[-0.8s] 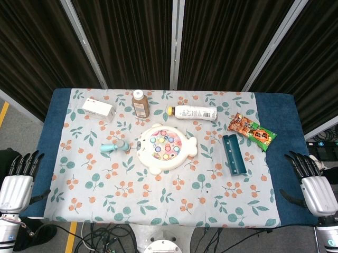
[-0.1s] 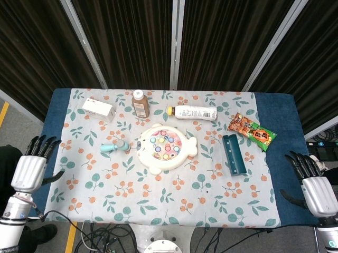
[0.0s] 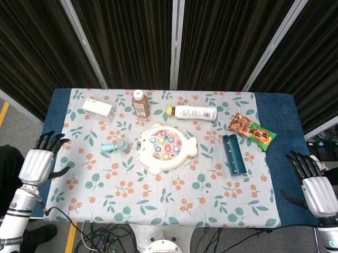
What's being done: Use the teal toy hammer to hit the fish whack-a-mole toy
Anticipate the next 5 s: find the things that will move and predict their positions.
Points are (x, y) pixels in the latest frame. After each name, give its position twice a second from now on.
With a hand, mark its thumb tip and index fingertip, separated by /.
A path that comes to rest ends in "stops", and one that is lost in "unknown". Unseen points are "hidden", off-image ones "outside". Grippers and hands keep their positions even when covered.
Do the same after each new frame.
teal toy hammer: (116, 147) (116, 147) (116, 147) (116, 147) (116, 147) (116, 147) (116, 147) (117, 143) (132, 142) (149, 145) (150, 145)
left robot hand: (69, 167)/(69, 140) (96, 150)/(99, 132) (108, 153)/(110, 137) (117, 153)/(117, 140) (117, 151)/(117, 141) (119, 149)/(117, 141) (119, 149)/(117, 142) (120, 146)/(117, 140) (134, 145)/(131, 138) (149, 147)/(149, 141) (150, 147)/(151, 141)
right robot hand: (280, 190)/(285, 154) (280, 189)/(285, 154) (279, 188)/(283, 153) (279, 188)/(284, 153) (279, 188)/(284, 153) (280, 189)/(285, 154) (280, 189)/(286, 154) (281, 190)/(286, 154) (282, 190)/(288, 155) (286, 192)/(292, 156) (287, 192)/(293, 157)

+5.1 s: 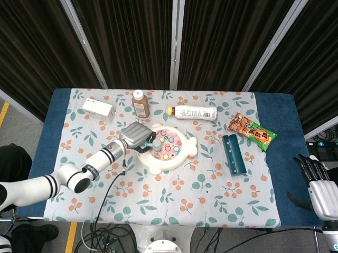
teal toy hammer: (150, 144) (152, 143) (158, 144) (163, 144) (157, 143) (138, 141) (121, 144) (120, 145) (118, 146) stops
left robot hand: (149, 147)/(151, 141) (152, 146)/(153, 140) (158, 146)/(158, 140) (162, 147)/(162, 140) (157, 145)/(157, 139) (139, 144)/(138, 138) (123, 148)/(121, 141) (121, 148)/(120, 141) (120, 149)/(123, 141) (119, 153)/(126, 139) (116, 149)/(123, 128)

